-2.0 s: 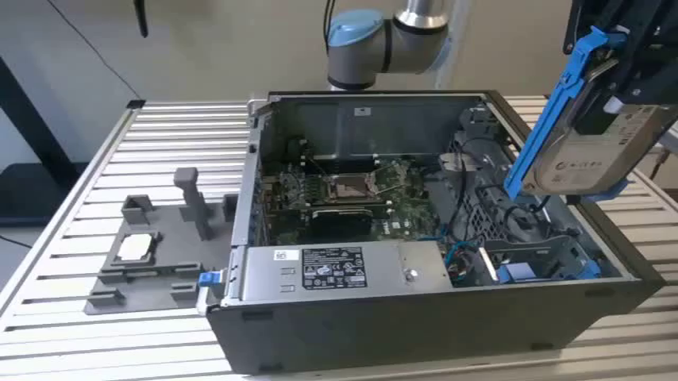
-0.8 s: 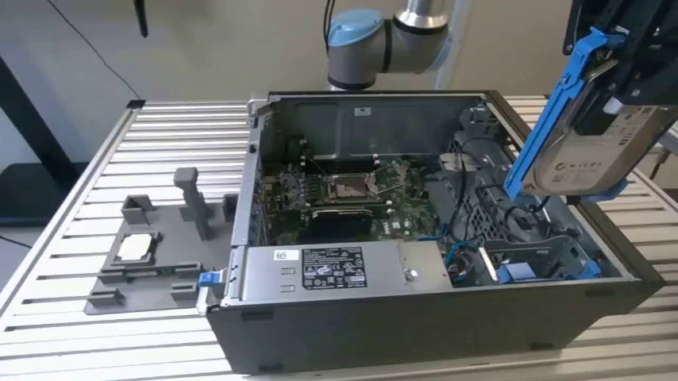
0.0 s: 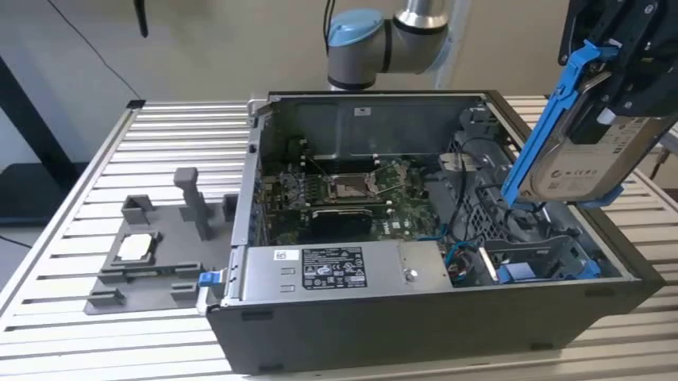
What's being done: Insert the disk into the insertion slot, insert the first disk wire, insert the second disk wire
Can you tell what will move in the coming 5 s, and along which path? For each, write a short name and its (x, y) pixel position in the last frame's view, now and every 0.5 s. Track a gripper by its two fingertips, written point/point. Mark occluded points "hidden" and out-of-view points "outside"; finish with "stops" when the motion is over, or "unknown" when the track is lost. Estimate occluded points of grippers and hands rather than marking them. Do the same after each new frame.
hard disk in blue caddy: (599, 131) (598, 138) (597, 144) (596, 150) (595, 157) (593, 165) (589, 173) (584, 181) (580, 189) (576, 196) (571, 203)
gripper: (576, 124)/(592, 140) (574, 130)/(590, 146) (573, 136)/(589, 152) (574, 142)/(590, 159) (574, 150)/(591, 167) (574, 157)/(590, 174) (573, 165)/(589, 183) (569, 172)/(585, 189) (564, 180)/(579, 198) (560, 186)/(575, 204) (558, 191)/(572, 208)

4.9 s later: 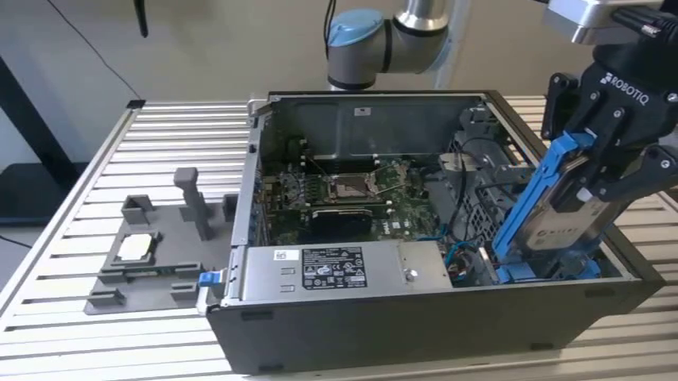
hard disk in blue caddy: (572, 202) (569, 207) (565, 211) (561, 213) (557, 217) (554, 220) (552, 223) (549, 231) (547, 237) stops
gripper: (558, 190)/(573, 207) (556, 195)/(570, 212) (551, 198)/(565, 215) (548, 198)/(561, 215) (544, 200)/(557, 217) (540, 205)/(552, 222) (539, 207)/(551, 223) (539, 207)/(551, 224) (536, 203)/(553, 227) stops

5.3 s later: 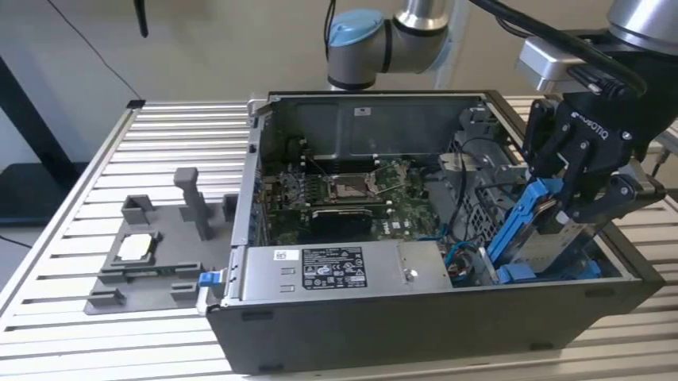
hard disk in blue caddy: (547, 237) (547, 237) (546, 236) (546, 236) (546, 236) (534, 256) (519, 284) stops
gripper: (535, 202)/(554, 229) (535, 203)/(554, 229) (538, 208)/(550, 224) (538, 208)/(550, 224) (538, 208)/(549, 225) (537, 207)/(551, 226) (536, 205)/(552, 227) (537, 200)/(553, 222) (537, 192)/(553, 213) (533, 183)/(548, 204) (527, 175)/(541, 194)

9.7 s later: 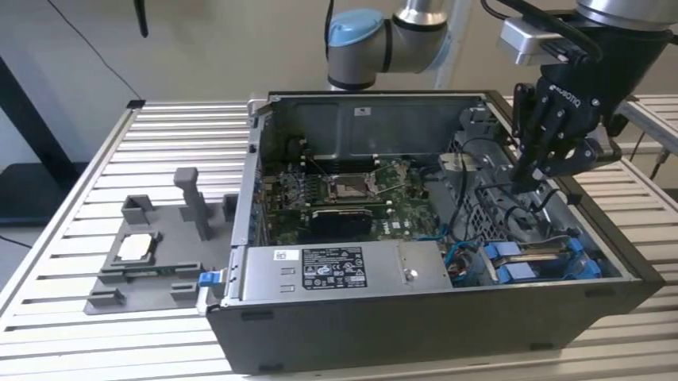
black disk wire with connector: (495, 187) (495, 187) (495, 187) (495, 187) (495, 188) (497, 190) (499, 194) (502, 195) (506, 196) stops
gripper: (526, 179)/(533, 188) (527, 181)/(532, 186) (527, 181)/(532, 186) (527, 181)/(532, 186) (528, 182)/(532, 188) (533, 190)/(538, 196) (537, 197)/(542, 203) (541, 201)/(546, 208) (545, 206)/(550, 212) (550, 211)/(555, 217) (553, 215)/(558, 221)

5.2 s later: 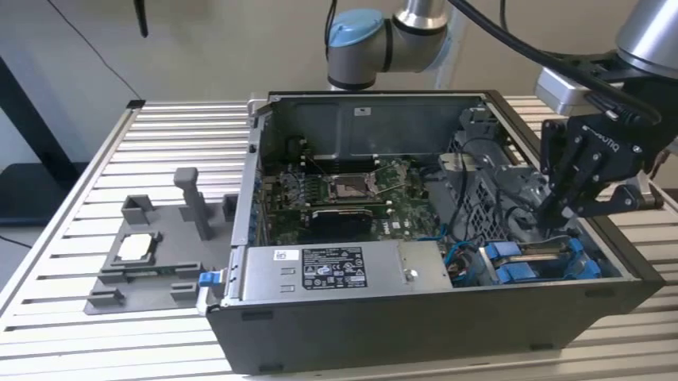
gripper: (554, 217)/(559, 223) (555, 220)/(560, 226) (556, 223)/(561, 229) (556, 226)/(560, 232) (558, 228)/(563, 234) (559, 229)/(564, 235) (558, 231)/(563, 237) stops

